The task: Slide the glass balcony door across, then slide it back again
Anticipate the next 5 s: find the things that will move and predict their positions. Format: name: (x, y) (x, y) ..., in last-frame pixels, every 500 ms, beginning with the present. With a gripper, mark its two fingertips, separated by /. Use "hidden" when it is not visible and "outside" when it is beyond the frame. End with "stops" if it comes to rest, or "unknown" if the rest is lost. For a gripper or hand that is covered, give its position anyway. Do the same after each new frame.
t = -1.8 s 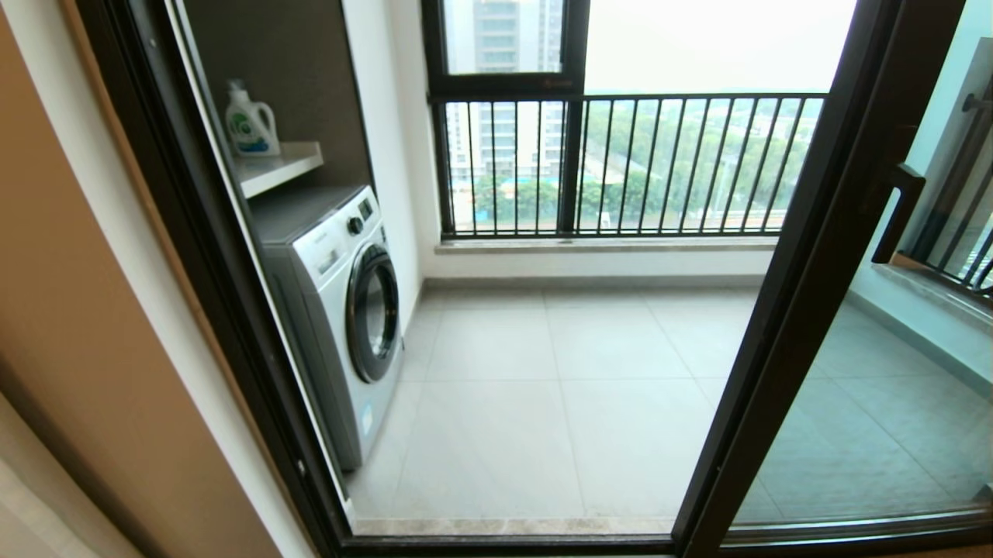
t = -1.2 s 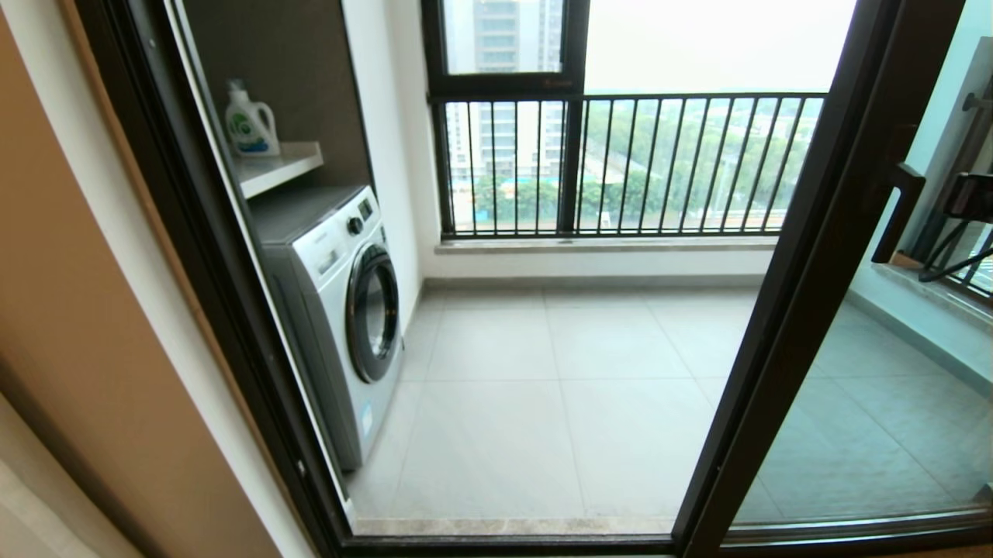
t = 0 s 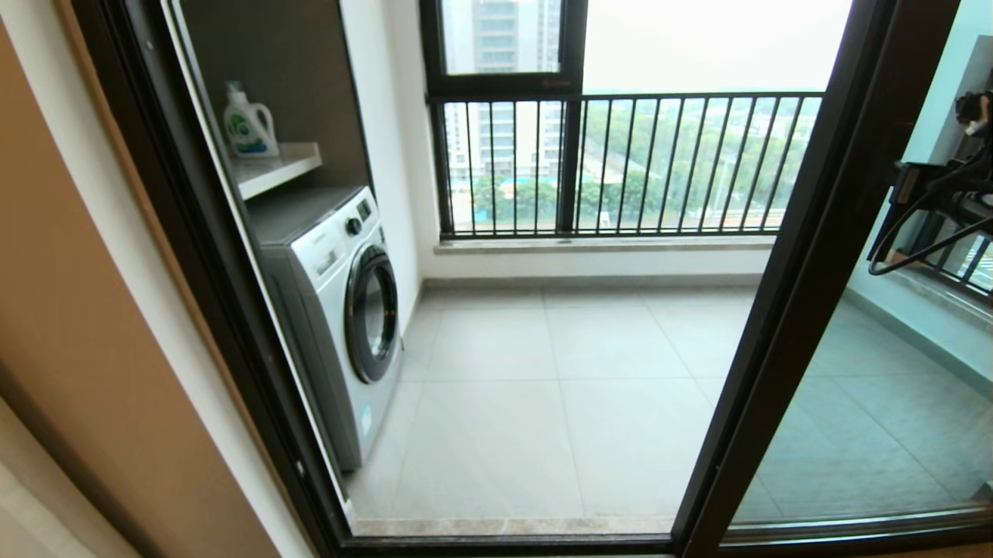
right gripper: (892, 186)/(898, 180) (863, 181)/(869, 175) (859, 174)/(866, 168) outside outside (938, 203)/(945, 197) (921, 201)/(928, 195) (905, 198)/(911, 193) (887, 197)/(893, 192) (867, 196)/(874, 191) (844, 195)/(851, 191)

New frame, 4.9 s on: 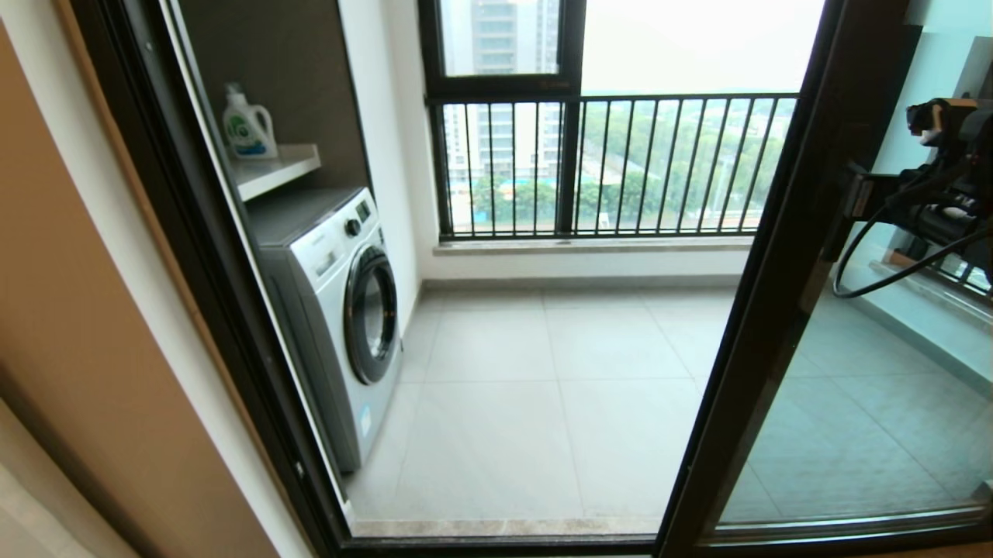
dark-framed sliding glass door: (874, 308) (857, 301) (840, 296) (826, 291) (813, 288) (800, 284) (786, 281) (772, 277) (757, 273) (748, 271) (748, 271)
right gripper: (850, 195)/(856, 191) (806, 195)/(812, 191) (765, 196)/(771, 192) (735, 196)/(741, 191) (704, 195)/(711, 190) (672, 194)/(678, 189) (631, 196)/(637, 191) (588, 198)/(594, 193) (545, 200)/(551, 195) (585, 203)/(591, 197) (784, 183)/(790, 174)

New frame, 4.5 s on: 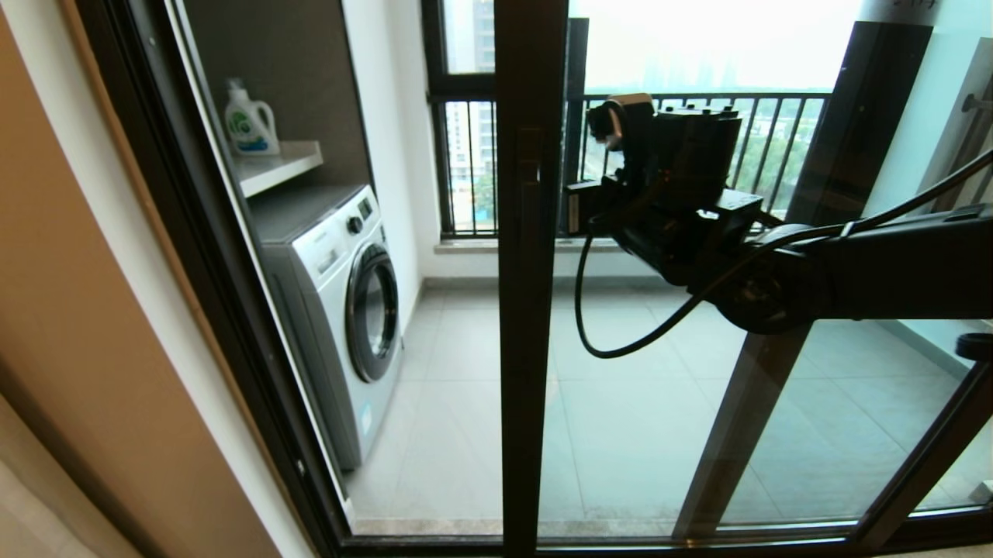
right gripper: (571, 205)/(577, 198) (770, 184)/(776, 175) outside outside outside outside outside outside outside outside outside

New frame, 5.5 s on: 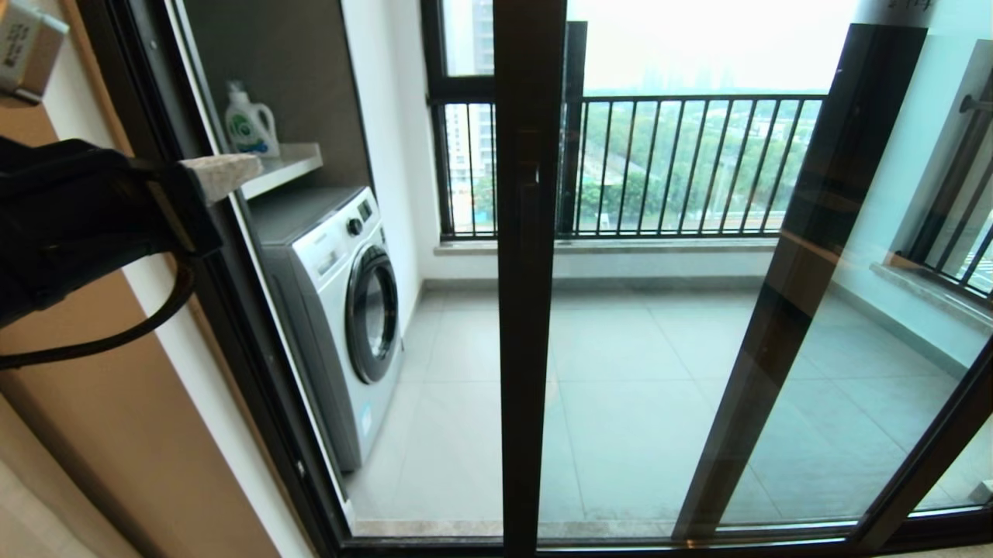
dark-framed sliding glass door: (748, 271) (748, 271) (748, 271) (748, 271) (748, 271) (748, 271) (748, 271) (747, 271) (745, 271) (739, 269) (725, 267)
left gripper: (251, 158)/(259, 166) (374, 135)/(380, 141) (447, 151)/(454, 155) (527, 178)/(535, 182) (541, 195)/(549, 199) (555, 213)/(563, 216) (546, 211)/(553, 214) (536, 212)/(544, 215) (534, 212)/(542, 215) (525, 211)/(533, 214) (503, 208)/(511, 211)

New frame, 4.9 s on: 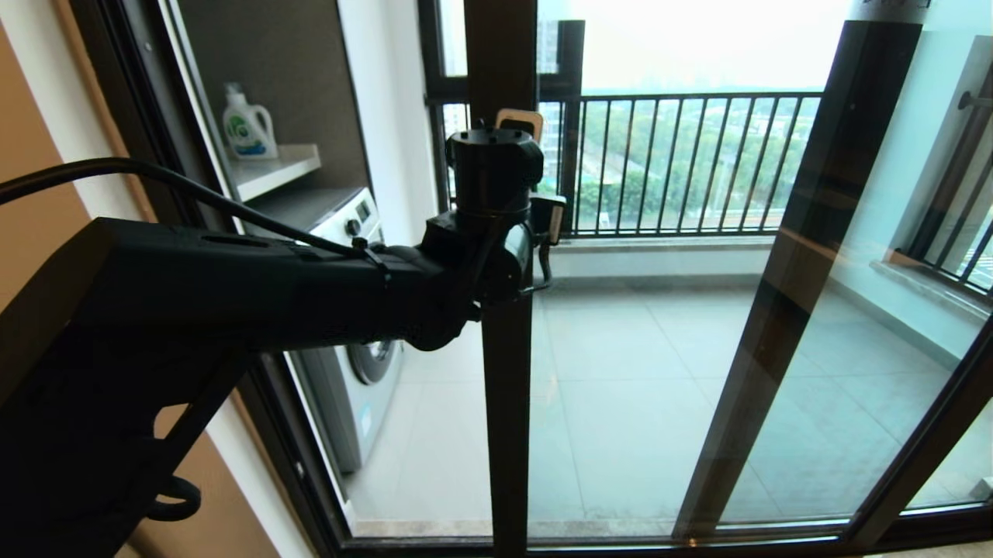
dark-framed sliding glass door: (731, 268) (710, 266) (694, 263) (679, 260) (656, 257) (632, 255) (614, 253) (595, 252) (567, 251) (551, 251) (551, 251)
left gripper: (512, 208)/(520, 211) (480, 209)/(487, 212) (452, 207)/(459, 210) (424, 205)/(432, 208) (393, 206)/(400, 209) (355, 211)/(363, 214) (326, 212)/(334, 215) (299, 211)/(307, 214) (264, 210)/(271, 213) (245, 211)/(253, 214) (231, 208)/(239, 211)

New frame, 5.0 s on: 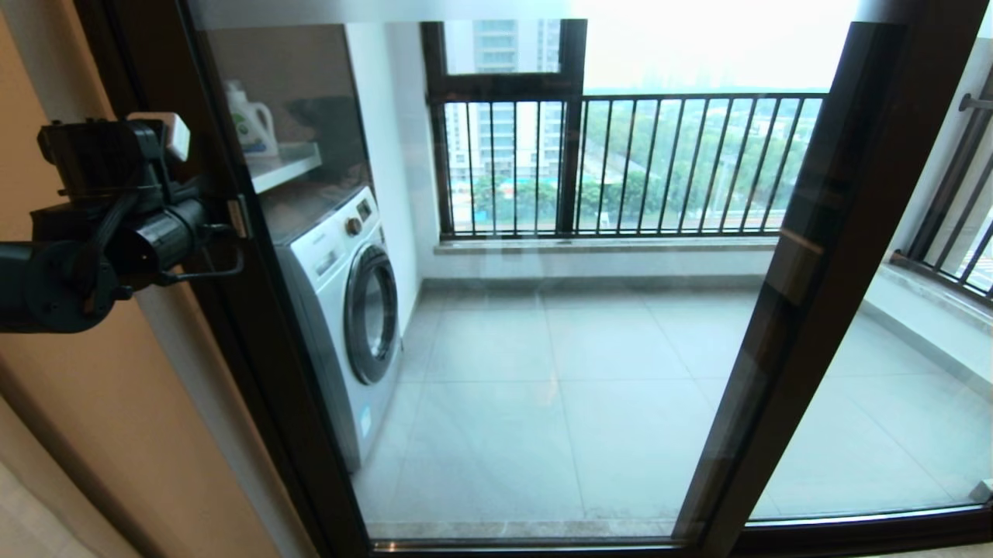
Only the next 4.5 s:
left gripper: (231, 208)/(239, 211) (222, 209)/(229, 212) (219, 208)/(227, 211) (212, 209)/(220, 212) (203, 209)/(211, 212) (195, 208)/(203, 211) (166, 206)/(172, 211) (154, 227)/(160, 232) (148, 244)/(153, 250) (157, 250)/(163, 255)

